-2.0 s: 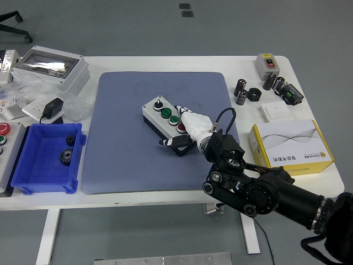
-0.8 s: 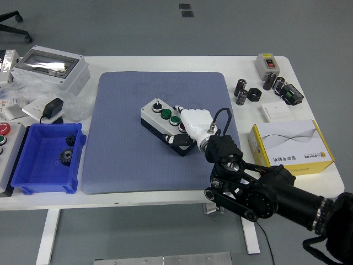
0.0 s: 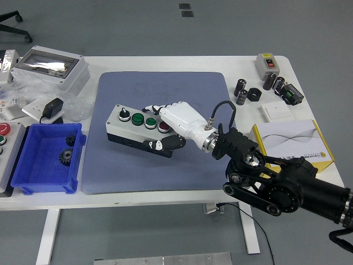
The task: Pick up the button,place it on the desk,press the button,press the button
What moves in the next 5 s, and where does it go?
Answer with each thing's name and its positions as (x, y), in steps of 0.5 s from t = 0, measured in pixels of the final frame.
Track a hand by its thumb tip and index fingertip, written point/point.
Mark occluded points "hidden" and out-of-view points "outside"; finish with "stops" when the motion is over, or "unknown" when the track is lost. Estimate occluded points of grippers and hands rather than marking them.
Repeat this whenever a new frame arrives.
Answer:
grey push-button control box: (142, 131) (141, 142) (149, 145) (150, 144) (151, 144) (153, 143) (153, 141) (154, 142) (156, 143) stops
white five-fingered robot hand: (144, 143)/(143, 110) (147, 155)/(138, 124) (153, 155)/(146, 127) (154, 155)/(147, 127) (155, 154)/(146, 125) (158, 153)/(148, 125) (159, 149)/(147, 121) (161, 149)/(148, 120) (163, 150)/(150, 122) (166, 149)/(150, 122) (195, 134)/(181, 102)

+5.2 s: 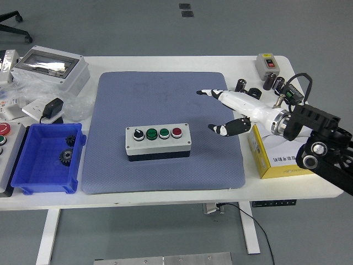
white five-fingered robot hand: (208, 126)/(197, 92) (237, 108)/(229, 79) (227, 106)/(215, 89) (205, 119)/(191, 111) (192, 130)/(179, 125) (189, 131)/(176, 128) (188, 132)/(176, 129) (190, 133)/(178, 130) (204, 122)/(191, 109) (243, 99)/(238, 63) (284, 88)/(297, 50)

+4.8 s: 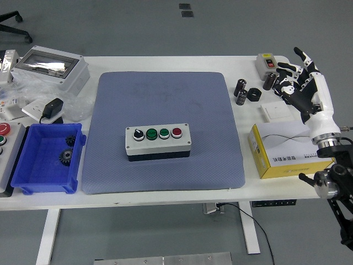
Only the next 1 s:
white five-fingered robot hand: (277, 88)/(295, 49) (294, 87)/(300, 52) (296, 88)/(299, 54)

